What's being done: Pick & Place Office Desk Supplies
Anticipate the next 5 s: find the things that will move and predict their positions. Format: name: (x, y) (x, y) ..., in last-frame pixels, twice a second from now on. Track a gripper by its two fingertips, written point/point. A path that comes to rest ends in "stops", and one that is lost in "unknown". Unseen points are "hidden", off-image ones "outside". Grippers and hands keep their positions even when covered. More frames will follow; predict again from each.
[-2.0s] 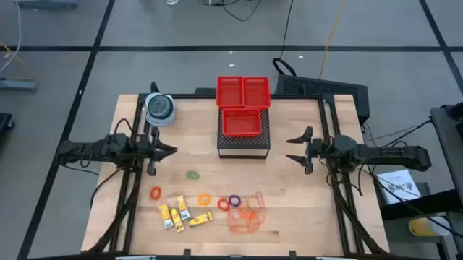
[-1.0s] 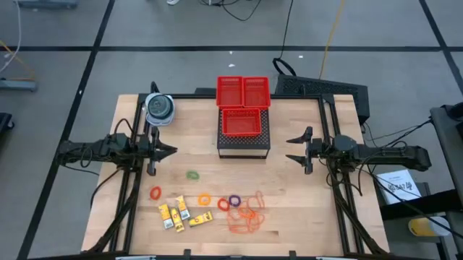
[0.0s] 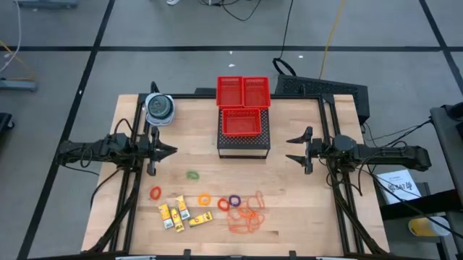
robot's left gripper: (178, 150)/(178, 152) (178, 150)/(178, 152) (178, 150)/(178, 152) (178, 150)/(178, 152) (176, 147)/(176, 149) (170, 139)/(170, 141) (191, 145)/(190, 153) (200, 172)/(200, 180) (191, 173)/(194, 182) (191, 167)/(193, 176) (192, 166)/(194, 175)

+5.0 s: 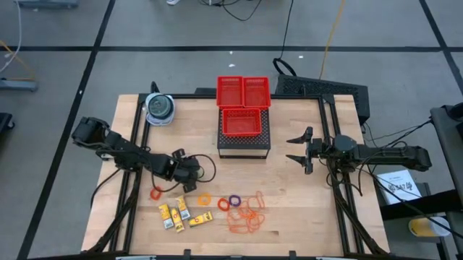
green coil hair tie: hidden hidden hidden (216, 116) (220, 108) (226, 94) (232, 84) (233, 90) (234, 95) stops
robot's left gripper: (192, 166)/(194, 175) (195, 172)/(195, 173) (208, 165)/(208, 166) (218, 132)/(218, 133) (211, 87)/(212, 88) (228, 79)/(229, 80) (229, 82)/(231, 83) (226, 81)/(233, 87) (207, 100)/(212, 109) (168, 154)/(174, 160) (149, 179)/(158, 183)

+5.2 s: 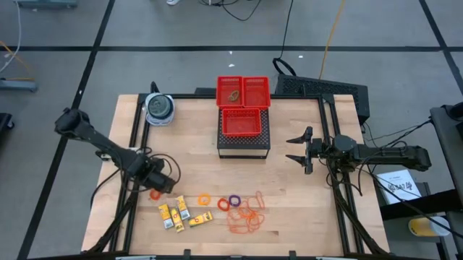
red coil hair tie: (156, 193) (156, 193) hidden hidden (176, 182) (175, 183) (174, 184) (174, 184) hidden hidden (192, 177)
robot's left gripper: (151, 185)/(160, 188) (155, 193)/(164, 194) (177, 185)/(184, 187) (184, 166)/(191, 169) (178, 172)/(184, 177) (177, 175)/(183, 180) (169, 176)/(174, 182) (166, 177)/(172, 183) (168, 178)/(173, 184) (177, 179)/(177, 179) (190, 173)/(191, 174)

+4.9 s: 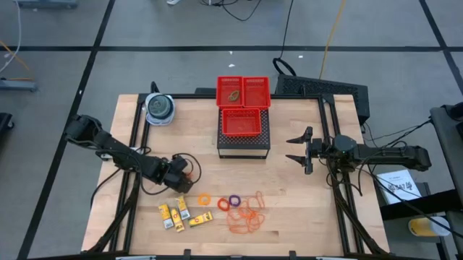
red coil hair tie: (187, 178) (208, 175) (224, 167) (226, 140) (225, 110) (228, 92) (231, 78) (231, 85) (232, 90) stops
robot's left gripper: (186, 174)/(187, 175) (210, 173)/(211, 175) (227, 163)/(227, 165) (227, 136)/(228, 138) (225, 101)/(226, 103) (219, 72)/(221, 73) (230, 78)/(231, 79) (228, 81)/(233, 84) (225, 85)/(232, 93) (206, 132)/(210, 141) (187, 169)/(193, 177)

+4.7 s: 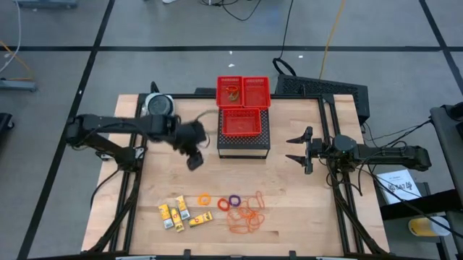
yellow and white glue stick: (183, 207) (183, 207) (183, 207) (184, 207) (185, 206) (187, 205) hidden hidden hidden (245, 168) (248, 162)
yellow glue stick: (176, 220) (176, 220) (176, 220) (175, 224) (174, 229) (172, 233) stops
robot's left gripper: (197, 151)/(202, 160) (184, 176)/(191, 184) (184, 193)/(192, 199) (178, 202)/(189, 203) (174, 207)/(185, 205) (182, 196)/(192, 197) (181, 200)/(187, 201) (192, 183)/(197, 184) (227, 167)/(229, 171) (250, 165)/(250, 170) (253, 158)/(254, 163)
robot's right gripper: (285, 158)/(286, 145) (285, 158)/(286, 145) (285, 158)/(286, 145) (285, 158)/(286, 145) (285, 158)/(286, 145) (285, 158)/(286, 145) (285, 158)/(286, 145) (285, 158)/(286, 145) (285, 158)/(286, 145) (290, 151)/(289, 139) (290, 148)/(288, 138)

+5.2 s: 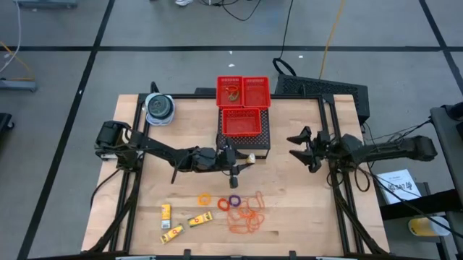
yellow and white glue stick: (250, 160) (250, 160) (250, 162) (251, 163) (251, 164) (252, 150) (254, 116) (260, 87) (257, 89) (255, 90) (250, 92)
robot's left gripper: (254, 158)/(255, 163) (254, 158)/(255, 164) (254, 162)/(254, 167) (254, 163)/(254, 169) (254, 163)/(255, 171) (246, 160)/(247, 176) (243, 159)/(243, 175) stops
robot's right gripper: (287, 154)/(285, 143) (265, 166)/(264, 152) (249, 171)/(248, 156) (247, 168)/(247, 160) (247, 166)/(247, 161) (253, 157)/(253, 152) (252, 112)/(254, 107) (256, 84)/(259, 81) (253, 87)/(256, 85) (252, 89)/(258, 83) (252, 88)/(259, 81)

